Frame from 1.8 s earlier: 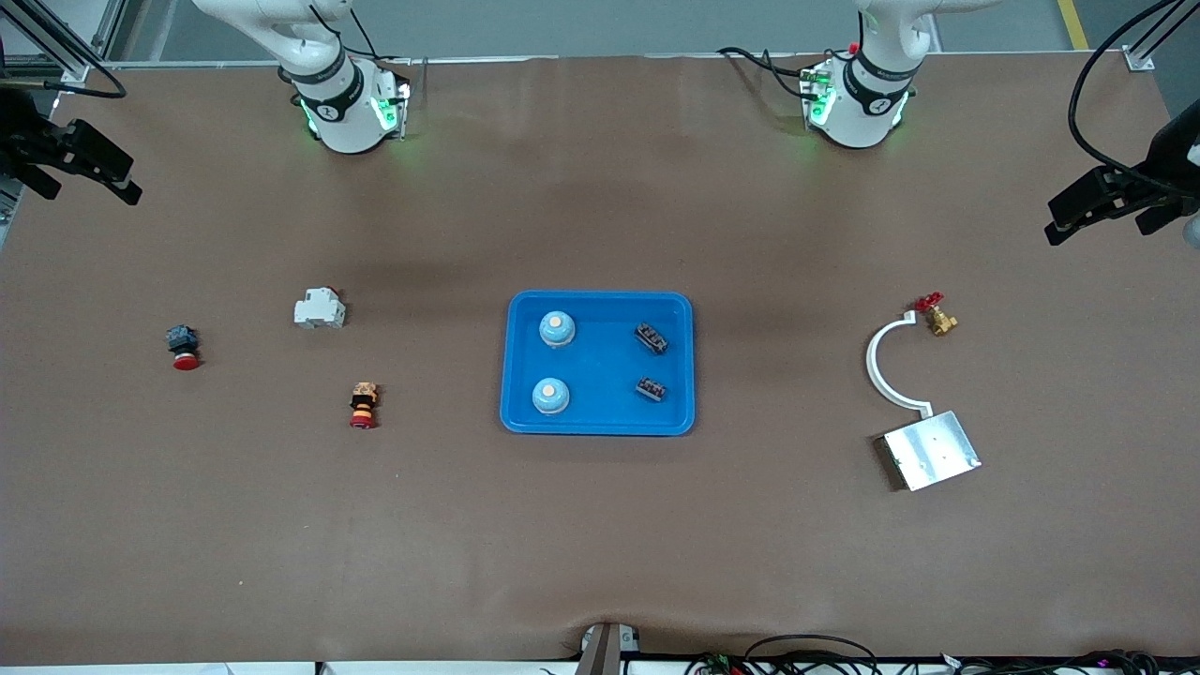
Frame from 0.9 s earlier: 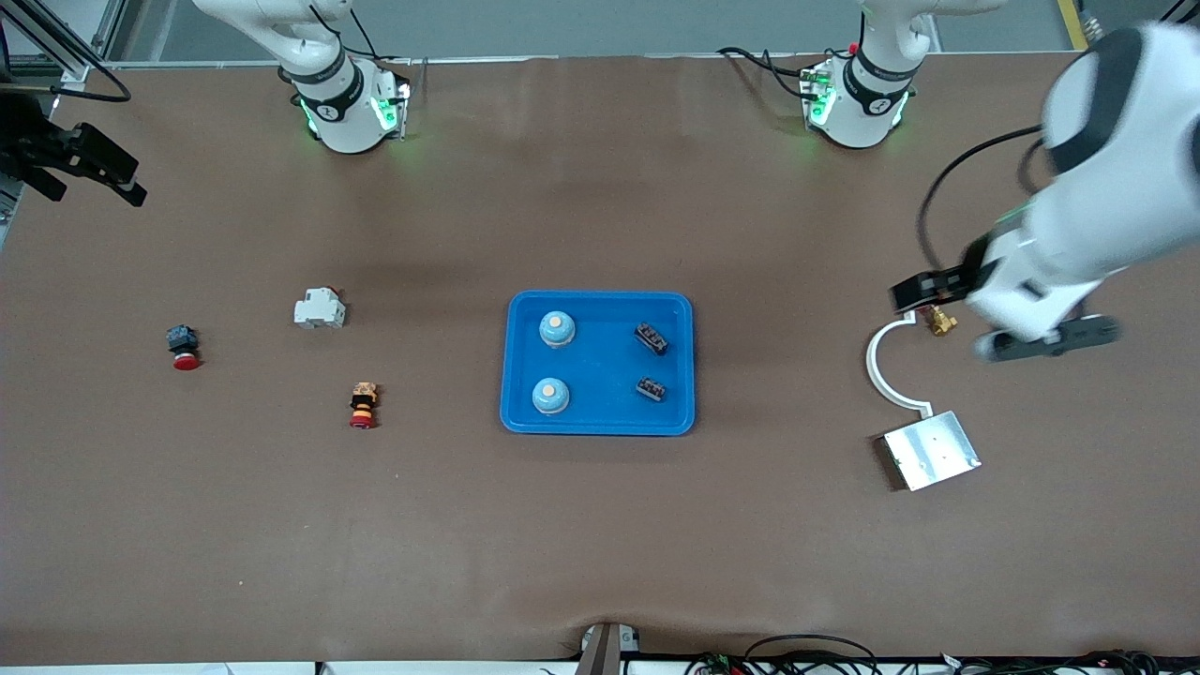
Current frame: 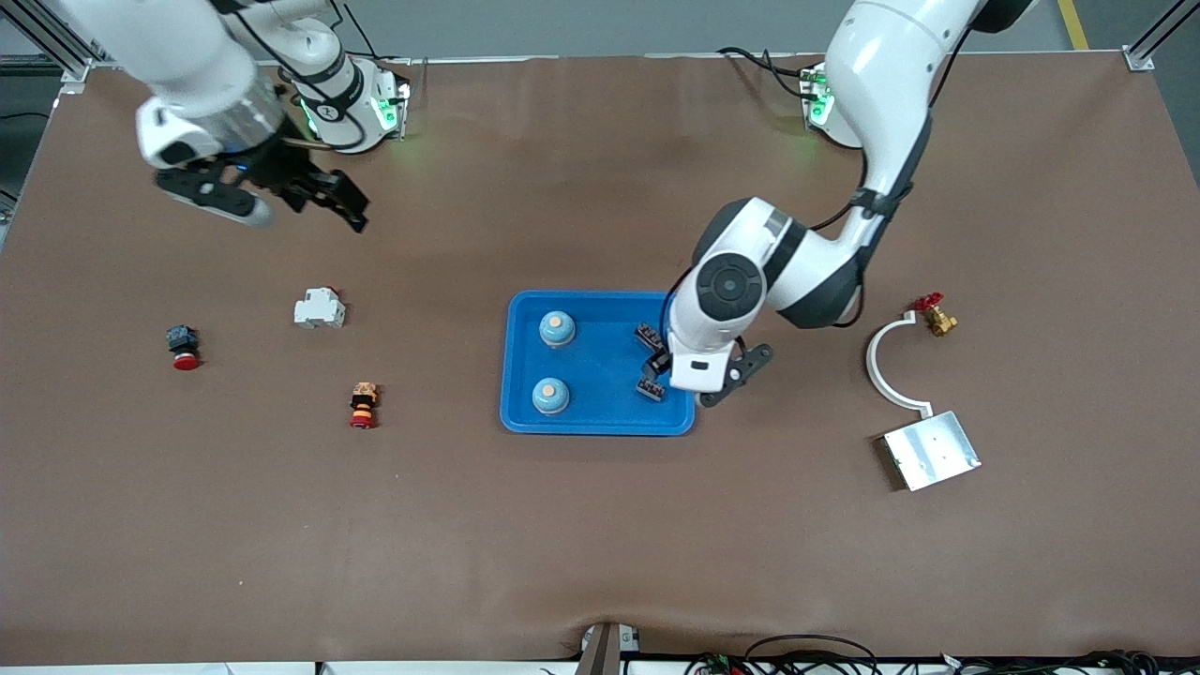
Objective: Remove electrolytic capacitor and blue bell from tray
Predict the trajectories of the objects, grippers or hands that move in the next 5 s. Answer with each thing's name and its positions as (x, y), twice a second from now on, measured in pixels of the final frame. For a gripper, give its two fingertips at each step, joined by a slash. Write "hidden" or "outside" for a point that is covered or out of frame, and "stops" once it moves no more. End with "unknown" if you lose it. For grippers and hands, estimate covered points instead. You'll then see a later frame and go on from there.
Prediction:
blue bell: (549, 396) (549, 396) (549, 396) (549, 396) (549, 396) (549, 396) (549, 396) hidden (450, 356) (415, 358) (355, 362)
black electrolytic capacitor: (651, 337) (651, 337) (651, 338) (677, 353) (777, 372) (860, 380) (904, 378) (929, 373) hidden hidden hidden
robot's left gripper: (657, 368)/(696, 336) (644, 352)/(670, 324) (648, 354)/(668, 329) (666, 359)/(677, 346) (787, 376)/(799, 363) (863, 380)/(877, 368) (921, 376)/(936, 366) (938, 374)/(953, 365) (926, 383)/(963, 360) (844, 385)/(881, 349) (750, 394)/(779, 351)
robot's right gripper: (309, 209)/(364, 227) (422, 257)/(466, 283) (490, 298)/(528, 329) (518, 345)/(554, 379) (522, 366)/(556, 400) (529, 373)/(561, 405) (535, 376)/(565, 405) (537, 370)/(562, 393) (485, 346)/(519, 362) (393, 306)/(430, 317) (328, 309)/(365, 314)

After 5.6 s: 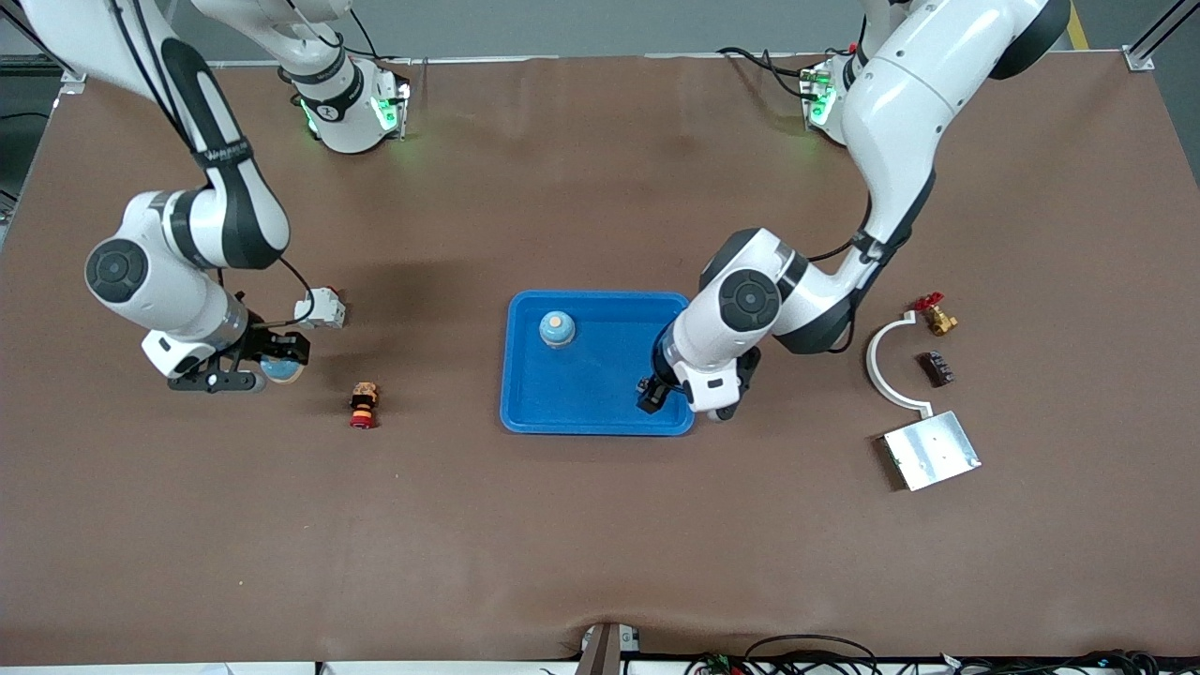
blue bell: (281, 366) (275, 390) (275, 401) (280, 403) stops
black electrolytic capacitor: (651, 390) (651, 390) (681, 392) (733, 394) (784, 397) (813, 397) (829, 396) (864, 399) (873, 401) (870, 401) (861, 403)
robot's left gripper: (643, 401)/(662, 365) (642, 395)/(657, 367) (646, 392)/(654, 377) (710, 386)/(720, 370) (781, 382)/(792, 367) (834, 388)/(847, 376) (838, 387)/(852, 376) (871, 393)/(886, 382) (879, 396)/(894, 385) (877, 397)/(892, 387) (863, 399)/(879, 389)
robot's right gripper: (267, 360)/(303, 359) (258, 391)/(291, 391) (263, 398)/(295, 399) (268, 404)/(300, 404) (267, 409)/(314, 407) (320, 375)/(369, 386) (450, 323)/(493, 344) (520, 300)/(558, 324) (539, 301)/(575, 325) (544, 319)/(579, 344) (551, 325)/(577, 344)

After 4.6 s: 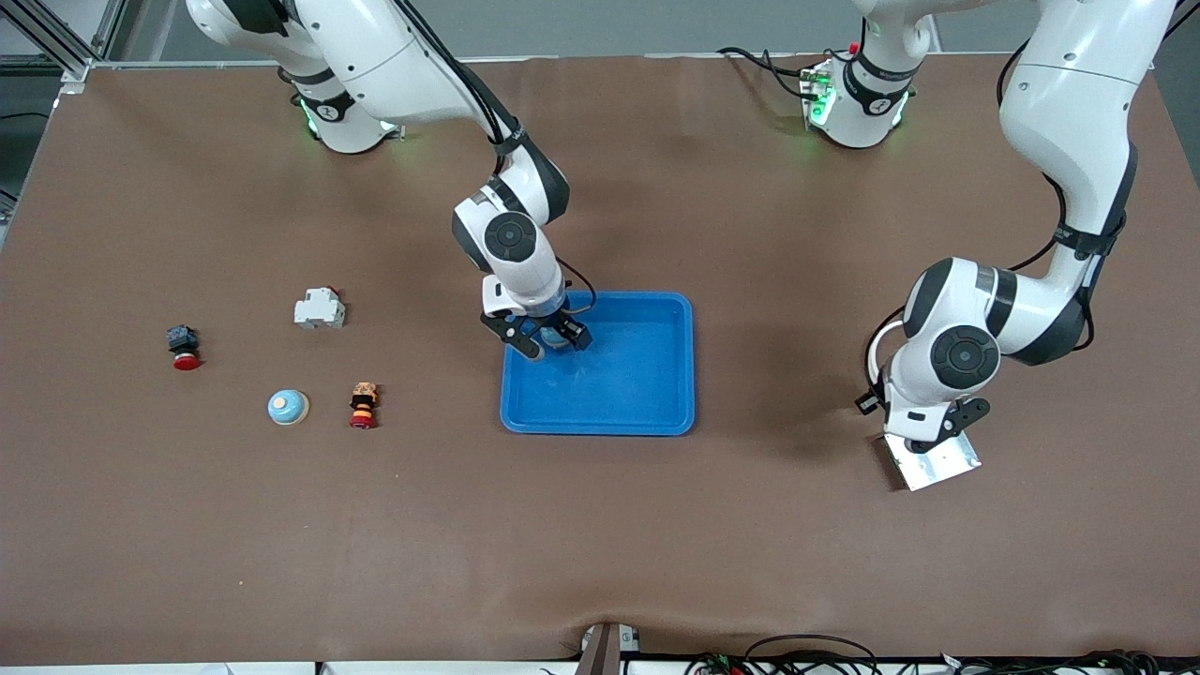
blue bell: (557, 328) (556, 328) (516, 322) (416, 315) (322, 309) (254, 307) (235, 312) stops
black electrolytic capacitor: (868, 401) (859, 403) (859, 403) (859, 403) (864, 403) (873, 399) (886, 390) (896, 383) stops
robot's left gripper: (874, 397)/(889, 387) (863, 400)/(879, 390) (864, 401)/(879, 390) (865, 401)/(880, 391) (868, 402)/(883, 391) (883, 394)/(899, 384) (905, 381)/(921, 372) (896, 384)/(931, 365) (896, 381)/(949, 355) (962, 349)/(1033, 328) (996, 315)/(1079, 301)
robot's right gripper: (544, 321)/(578, 345) (549, 320)/(576, 340) (504, 311)/(535, 330) (406, 307)/(440, 318) (304, 305)/(338, 307) (233, 310)/(267, 305) (192, 315)/(228, 310) (205, 318)/(239, 312) (215, 323)/(248, 317) stops

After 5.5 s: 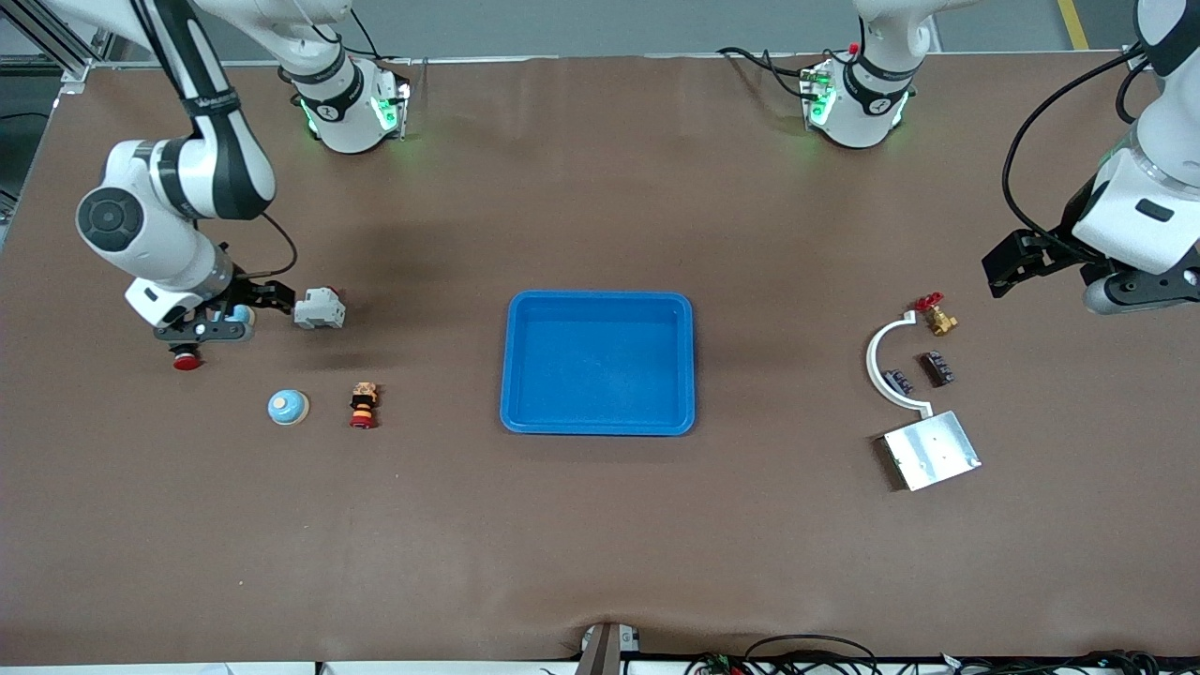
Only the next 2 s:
robot's left gripper: (995, 291)/(1079, 280) (993, 247)/(1078, 236) (1003, 216)/(1086, 204) (993, 217)/(1076, 206) (965, 225)/(1043, 225)
robot's right gripper: (235, 311)/(288, 309) (231, 300)/(290, 298) (171, 284)/(238, 285) (85, 253)/(159, 261) (19, 227)/(98, 238)

